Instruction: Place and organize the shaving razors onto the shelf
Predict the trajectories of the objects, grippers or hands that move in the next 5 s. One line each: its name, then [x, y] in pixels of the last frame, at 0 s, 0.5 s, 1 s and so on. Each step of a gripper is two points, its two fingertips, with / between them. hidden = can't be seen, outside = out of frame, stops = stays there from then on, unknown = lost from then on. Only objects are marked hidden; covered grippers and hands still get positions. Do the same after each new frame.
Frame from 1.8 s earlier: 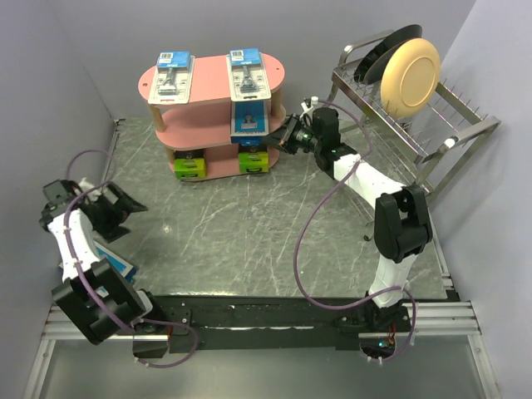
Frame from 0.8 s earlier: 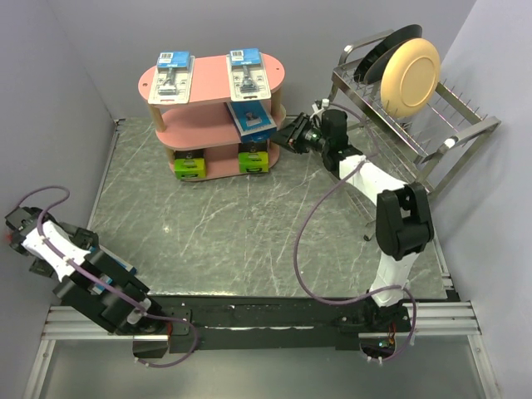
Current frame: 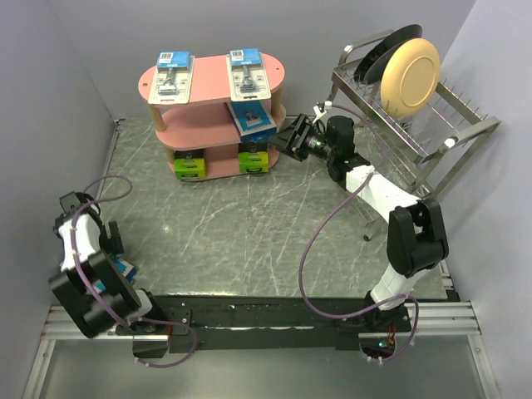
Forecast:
blue razor box: [107, 271] [117, 261] [126, 251] [141, 237] [154, 224] [156, 218] [155, 217] [152, 217] [157, 210] [162, 215] [161, 216]
robot's left gripper: [82, 269]/[114, 260] [82, 282]/[111, 268] [96, 264]/[126, 260] [124, 238]/[152, 233] [138, 222]/[161, 210] [137, 244]/[156, 222] [139, 244]/[157, 221] [151, 252]/[163, 228] [162, 246]/[169, 221] [164, 240]/[164, 216] [164, 241]/[163, 219]
robot's right gripper: [267, 139]/[276, 147] [260, 147]/[270, 153] [262, 152]/[273, 158] [255, 166]/[267, 171] [211, 208]/[221, 209] [184, 229]/[195, 233] [178, 234]/[186, 237] [177, 232]/[177, 232] [179, 220]/[179, 220] [182, 231]/[182, 231] [181, 231]/[181, 231]

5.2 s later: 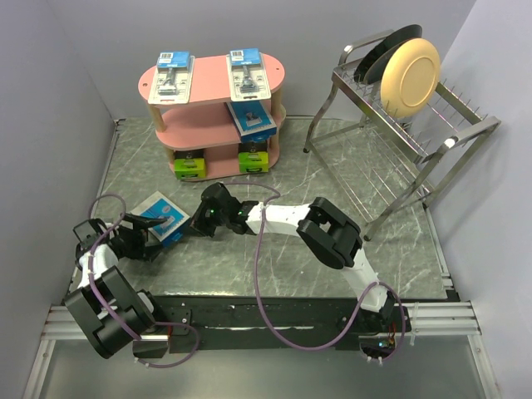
blue razor box: [161, 217] [162, 215] [166, 209] [176, 198] [180, 194] [171, 169] [179, 166] [186, 176] [173, 169] [177, 166] [177, 146]
robot's left gripper: [165, 244]/[165, 220] [167, 245]/[167, 224] [165, 235]/[165, 225] [161, 218]/[161, 210] [159, 213]/[159, 206] [148, 191]/[147, 185] [155, 183]/[154, 178] [160, 196]/[161, 192] [153, 188]/[152, 180] [157, 185]/[156, 177] [156, 162]/[154, 154]
robot's right gripper: [182, 233]/[182, 233] [179, 230]/[179, 230] [179, 229]/[181, 231] [221, 201]/[233, 205] [246, 202]/[258, 202] [253, 199]/[267, 199] [258, 204]/[272, 201] [254, 202]/[268, 197] stops

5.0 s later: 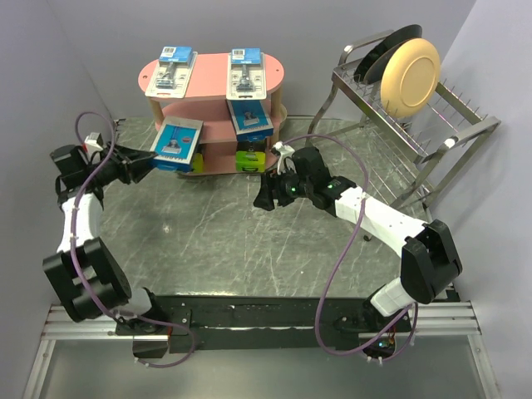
blue razor box: [177, 144] [177, 132] [181, 125] stops
robot's left gripper: [157, 161]/[156, 153] [160, 151]/[158, 143] [167, 145]/[166, 137] [170, 144]/[168, 135] [162, 145]/[160, 136] [171, 144]/[168, 134] [178, 149]/[175, 135] [176, 145]/[173, 127] [173, 174]/[173, 166] [175, 160]/[175, 160] [180, 155]/[180, 155]
robot's right gripper: [255, 203]/[270, 196] [255, 202]/[271, 195] [255, 202]/[271, 195] [255, 205]/[271, 198] [255, 204]/[271, 198] [255, 205]/[270, 199] [254, 205]/[270, 198] [247, 183]/[263, 176] [272, 150]/[281, 148] [287, 131]/[287, 131] [281, 124]/[281, 124]

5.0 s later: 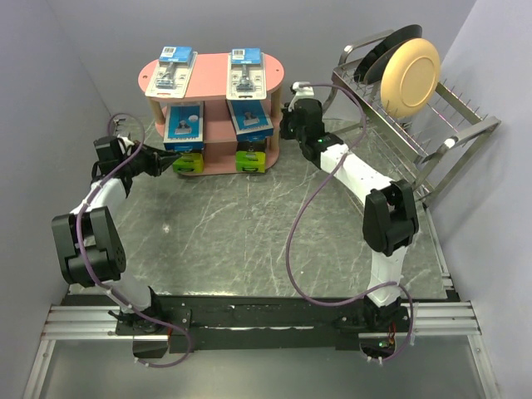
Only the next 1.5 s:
robot's left gripper: [180, 154]/[180, 154] [182, 149]/[182, 149] [187, 148]/[187, 148] [174, 172]/[177, 153]
robot's right gripper: [281, 124]/[281, 124] [270, 125]/[270, 125] [267, 126]/[267, 126] [274, 147]/[284, 146]

